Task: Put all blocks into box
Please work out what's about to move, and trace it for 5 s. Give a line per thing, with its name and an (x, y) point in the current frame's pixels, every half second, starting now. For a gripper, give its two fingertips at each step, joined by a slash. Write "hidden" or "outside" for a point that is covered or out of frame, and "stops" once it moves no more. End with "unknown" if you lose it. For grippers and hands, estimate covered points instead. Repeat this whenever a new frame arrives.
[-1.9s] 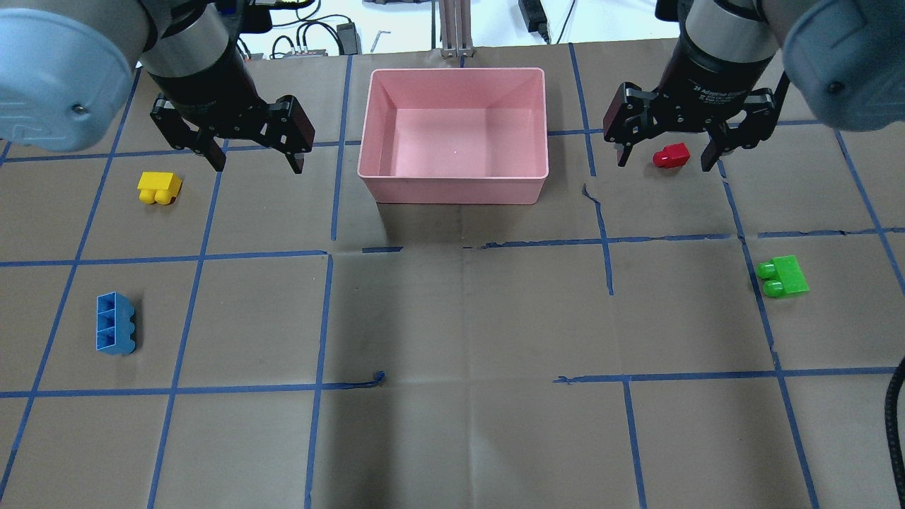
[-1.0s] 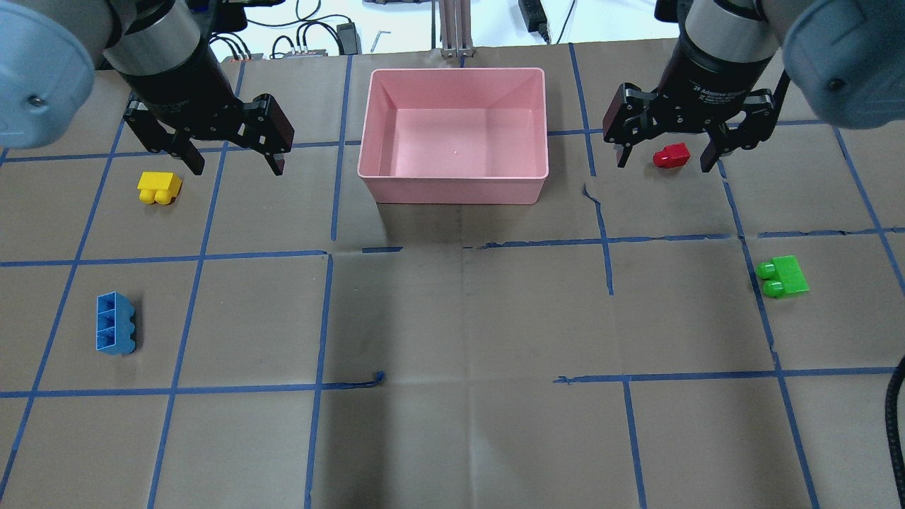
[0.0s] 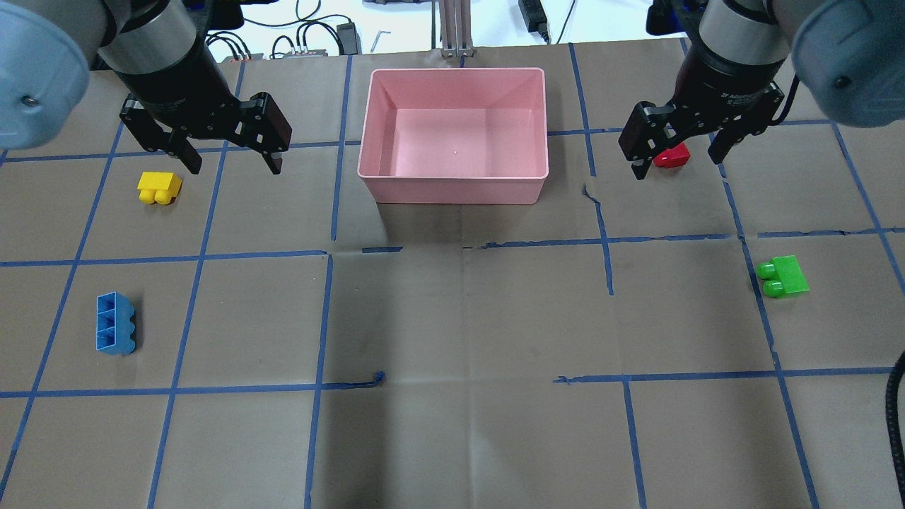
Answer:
blue block: (115, 324) (115, 324) (115, 324) (115, 324) (115, 324) (115, 324) (115, 324) (115, 324) (116, 322) (112, 275) (207, 221)
green block: (782, 277) (782, 277) (782, 277) (782, 277) (782, 277) (782, 277) (782, 277) (782, 277) (786, 277) (790, 272) (788, 243)
robot's left gripper: (205, 167)/(277, 166) (204, 167)/(277, 166) (202, 166)/(276, 165) (158, 168)/(229, 166) (79, 205)/(146, 195) (66, 263)/(123, 250) (88, 315)/(140, 305) (93, 330)/(139, 321) (109, 328)/(128, 325) (106, 283)/(125, 280) (166, 182)/(187, 180)
robot's right gripper: (640, 173)/(710, 160) (695, 162)/(767, 157) (769, 170)/(842, 168) (839, 202)/outside (805, 250)/(863, 241) (779, 274)/(828, 264) (763, 284)/(812, 277) (759, 286)/(806, 280) (763, 285)/(801, 280) (769, 280)/(802, 276) (785, 257)/(820, 252)

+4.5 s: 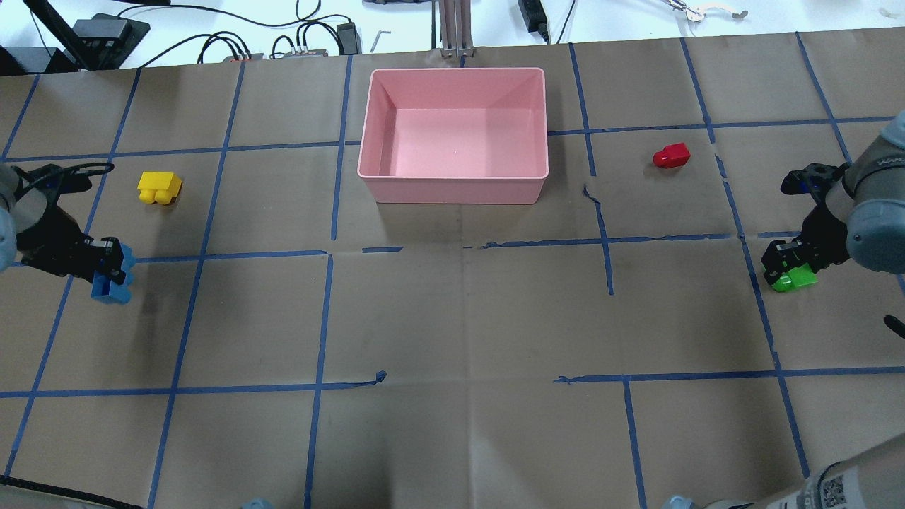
blue block: (112, 273) (211, 219) (311, 165) (401, 124) (431, 144) (451, 155) stops
green block: (790, 271) (787, 241) (784, 211) (778, 185) (763, 178) (745, 170) (655, 134) (546, 122) (499, 150) (492, 165) (492, 165)
robot's left gripper: (107, 278)/(126, 276) (171, 179)/(191, 177) (287, 129)/(307, 130) (395, 116)/(414, 120) (413, 118)/(436, 124) (340, 86)/(390, 93) (199, 101)/(251, 97) (105, 146)/(155, 143) (90, 165)/(135, 167) (111, 166)/(146, 184) (134, 165)/(141, 202)
robot's right gripper: (770, 279)/(803, 275) (785, 255)/(821, 250) (779, 219)/(820, 217) (746, 192)/(791, 192) (728, 185)/(775, 185) (718, 180)/(764, 181) (634, 142)/(677, 144) (513, 126)/(552, 129) (484, 137)/(521, 141) (480, 126)/(532, 131) (537, 94)/(591, 97)

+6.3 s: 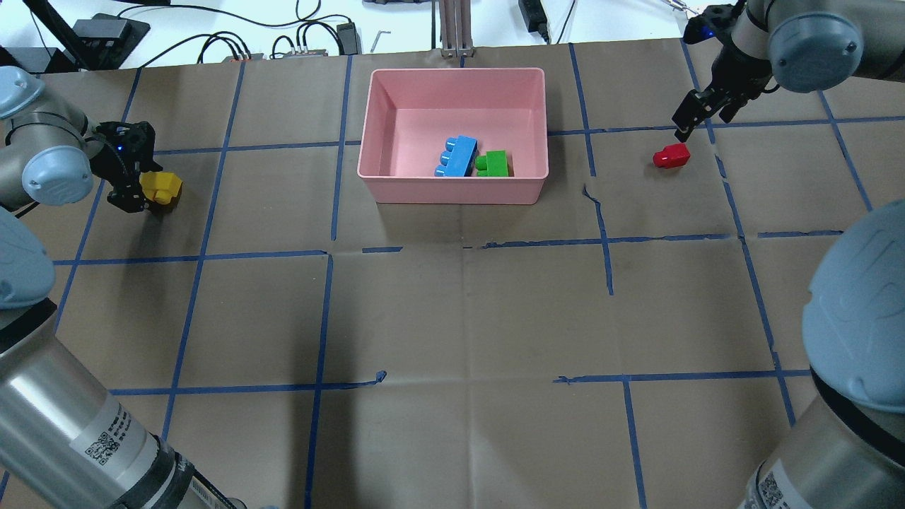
yellow block: (158, 187) (162, 183) (165, 166) (248, 126) (315, 120) (377, 119) (412, 118) stops
red block: (672, 156) (672, 156) (672, 156) (672, 156) (672, 148) (673, 139) (673, 116) (655, 92) (600, 97) (530, 107) (486, 116)
robot's left gripper: (159, 168)/(155, 204) (165, 172)/(163, 198) (165, 156)/(163, 183) (242, 114)/(241, 143) (354, 104)/(356, 129) (410, 122)/(410, 122) (405, 101)/(407, 123) (348, 119)/(355, 142) (270, 134)/(299, 159) (211, 142)/(264, 158) (194, 165)/(260, 175)
robot's right gripper: (681, 137)/(722, 120) (685, 147)/(704, 113) (683, 159)/(684, 122) (678, 175)/(672, 139) (676, 175)/(671, 146) (672, 160)/(670, 146) (677, 128)/(677, 113) (654, 100)/(660, 85) (590, 104)/(606, 95) (511, 109)/(530, 105) (474, 120)/(493, 119)

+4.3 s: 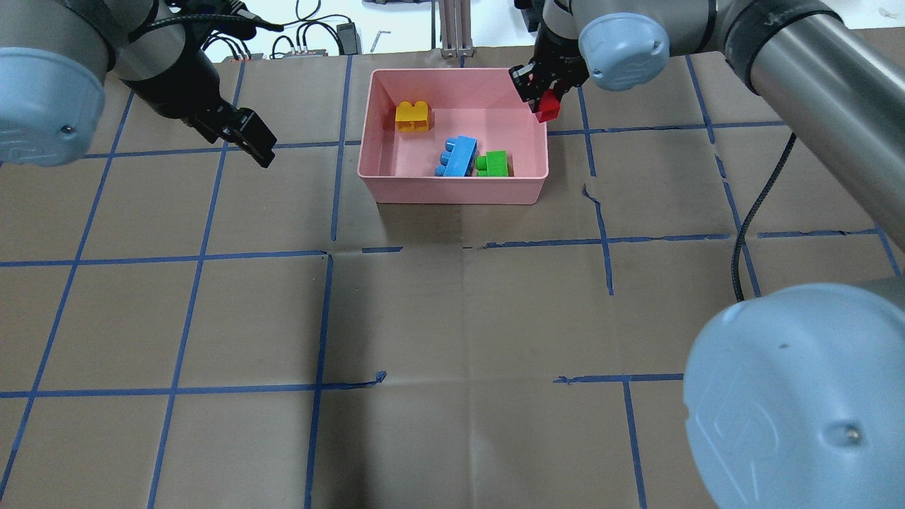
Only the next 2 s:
red block: (547, 105) (490, 111) (480, 134) (474, 165) (474, 167)
robot's left gripper: (225, 138)/(270, 159) (196, 159)/(261, 169) (189, 171)/(256, 179) (193, 172)/(260, 178) (199, 175)/(266, 180)
robot's right gripper: (535, 108)/(554, 103) (478, 114)/(497, 113) (471, 129)/(498, 128) (485, 115)/(539, 116) (546, 101)/(608, 106)

